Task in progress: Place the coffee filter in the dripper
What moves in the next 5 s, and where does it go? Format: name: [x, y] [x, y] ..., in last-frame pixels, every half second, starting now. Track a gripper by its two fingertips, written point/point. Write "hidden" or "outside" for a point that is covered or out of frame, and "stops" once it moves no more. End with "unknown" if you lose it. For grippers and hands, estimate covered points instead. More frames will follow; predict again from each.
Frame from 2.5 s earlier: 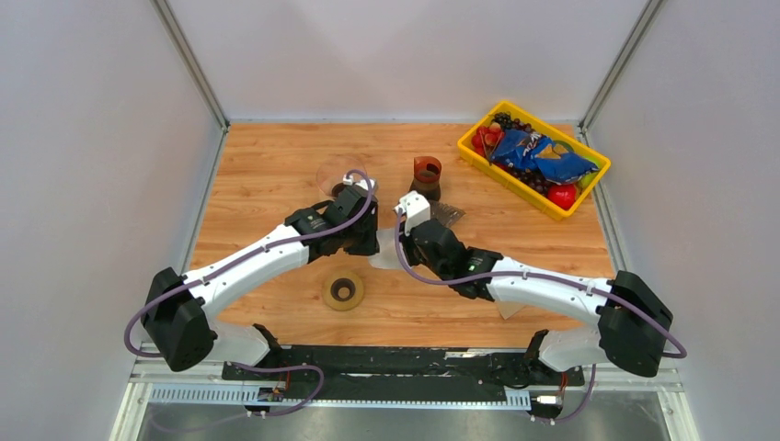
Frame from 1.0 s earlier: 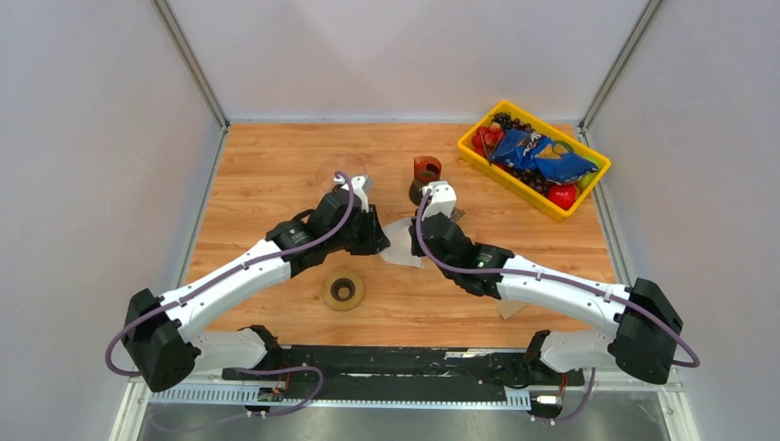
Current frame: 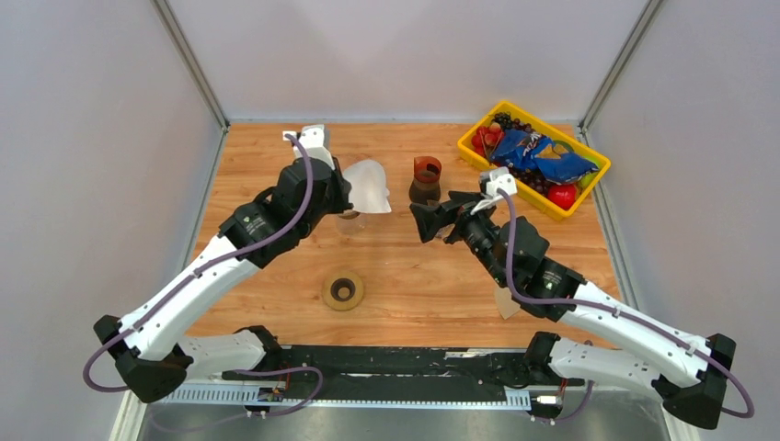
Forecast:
white paper coffee filter: [366, 186] [329, 167] [341, 177] stops
robot's left gripper: [348, 184]/[348, 184] [311, 168]/[311, 168] [321, 180]/[321, 180] [314, 179]/[334, 176] [305, 162]/[335, 156] [327, 165]/[334, 164] [340, 188]/[342, 188] [341, 193]/[345, 193] stops
robot's right gripper: [413, 204]/[449, 192] [447, 201]/[487, 200] stops

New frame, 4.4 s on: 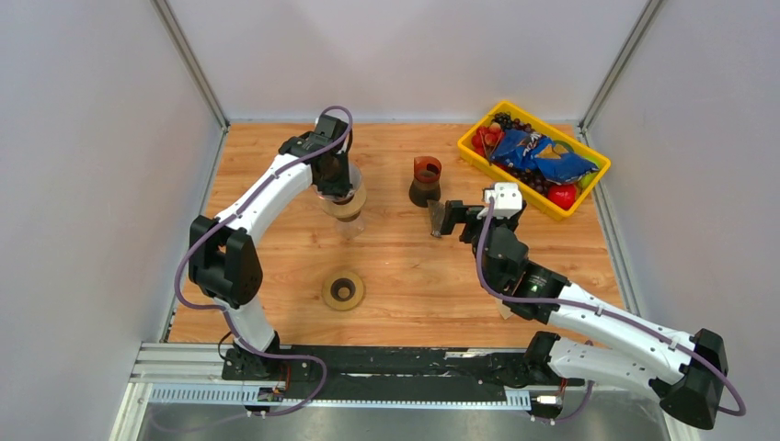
robot's left gripper: [340, 193]/[346, 193] [336, 192]/[348, 191] [339, 192]/[349, 191] [339, 187]/[348, 186] [336, 183]/[347, 183] [336, 177]/[347, 176] [301, 163]/[337, 161] [278, 217]/[310, 209] [278, 249]/[307, 232] [273, 254]/[301, 237] [274, 258]/[302, 240]
robot's right gripper: [449, 202]/[491, 202] [449, 202]/[490, 202] [449, 202]/[490, 202] [450, 201]/[491, 202] [451, 201]/[492, 201] [451, 201]/[492, 201] [452, 201]/[493, 201] [444, 211]/[484, 208] [398, 244]/[431, 232] [356, 287]/[384, 269] [347, 292]/[369, 276]

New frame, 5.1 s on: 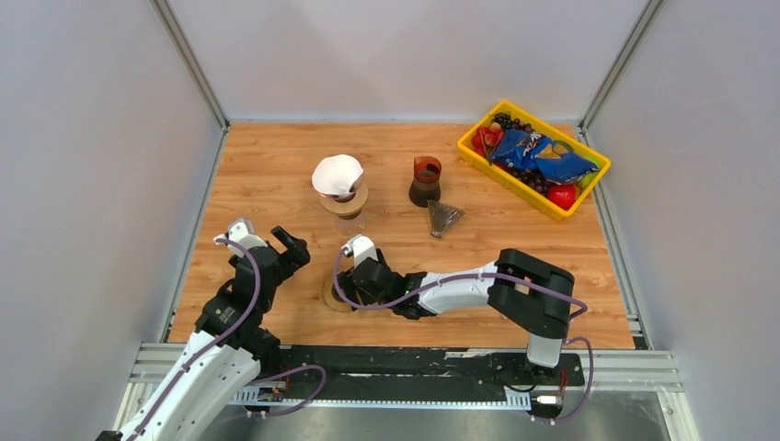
wooden ring holder: [342, 290] [344, 292] [346, 291] [372, 269] [423, 225] [443, 176] [434, 161] [424, 164] stops
robot's right gripper: [347, 291]/[369, 276] [348, 289]/[358, 282] [352, 287]/[361, 281] [369, 273]/[378, 267] [434, 215]/[444, 213] [460, 176]/[470, 178] [433, 153]/[443, 153] [432, 160]/[442, 159] [434, 160]/[445, 159] [429, 155]/[452, 153] [424, 159]/[457, 152]

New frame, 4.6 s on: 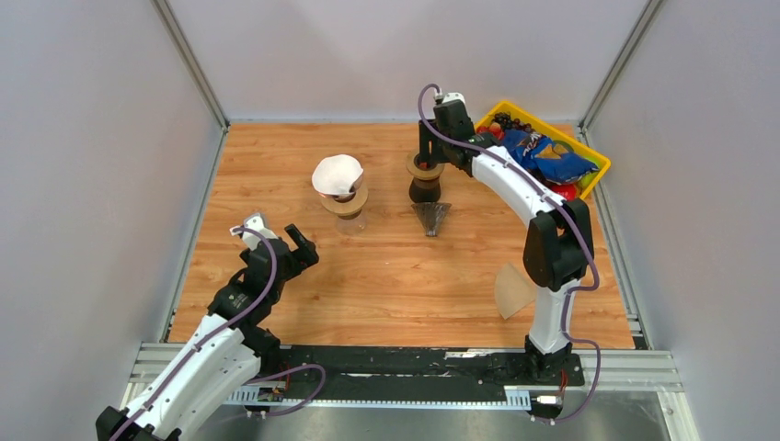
ribbed glass cone dripper: [431, 217] [431, 217] [431, 217] [431, 217] [430, 218] [427, 214] [418, 191] [430, 137] [428, 137] [426, 142] [428, 146]
robot's right gripper: [428, 153]/[454, 151] [423, 167]/[454, 156] [426, 217]/[442, 185] [432, 222]/[442, 195] [429, 228]/[436, 208] [429, 221]/[430, 218] [422, 204]/[422, 203] [430, 155]/[430, 154] [431, 156]/[431, 155] [432, 159]/[432, 158] [434, 165]/[434, 165]

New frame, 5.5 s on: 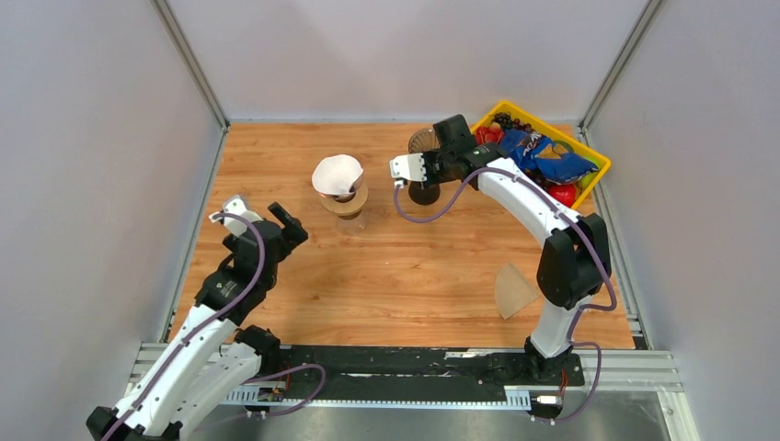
robot's left gripper: [267, 240]/[296, 220] [282, 169]/[312, 151] [357, 123]/[389, 118] [391, 136]/[420, 135] [397, 143]/[420, 143] [410, 142]/[419, 141] [416, 141]/[416, 141] [417, 142]/[417, 142] [416, 142]/[417, 142] [418, 142]/[419, 141] [410, 145]/[416, 145]
robot's right gripper: [434, 170]/[432, 162] [428, 161]/[427, 128] [443, 115]/[477, 91] [452, 120]/[477, 118] [443, 142]/[451, 142] [443, 142]/[443, 142] [441, 144]/[442, 143] [441, 144]/[442, 144] [441, 141]/[443, 141] [433, 130]/[448, 130] [440, 104]/[474, 101]

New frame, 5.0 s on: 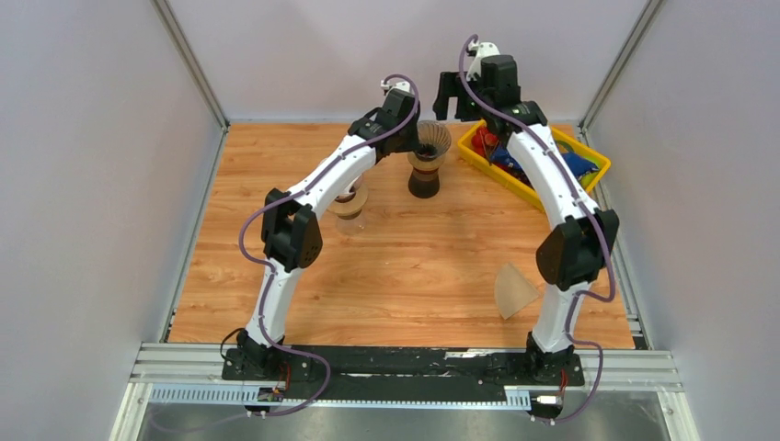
brown paper coffee filter: [514, 291] [514, 291] [514, 291] [514, 291] [514, 291] [505, 285] [486, 269] [475, 267] [467, 264] [459, 262] [452, 266]
robot's left gripper: [411, 144]/[416, 144] [396, 150]/[424, 149] [388, 134]/[422, 134] [376, 195]/[406, 202] [376, 213]/[403, 220] [375, 213]/[403, 219] [373, 212]/[401, 218] [373, 213]/[402, 219] [374, 214]/[402, 220] stops
robot's right gripper: [438, 106]/[470, 104] [483, 116]/[522, 119] [502, 178]/[537, 190] [502, 253]/[532, 273] [506, 278]/[531, 305] [507, 278]/[529, 294] [505, 266]/[505, 266] [490, 256]/[498, 259] [463, 266]/[489, 269] [456, 263]/[469, 263] [440, 263]/[445, 261]

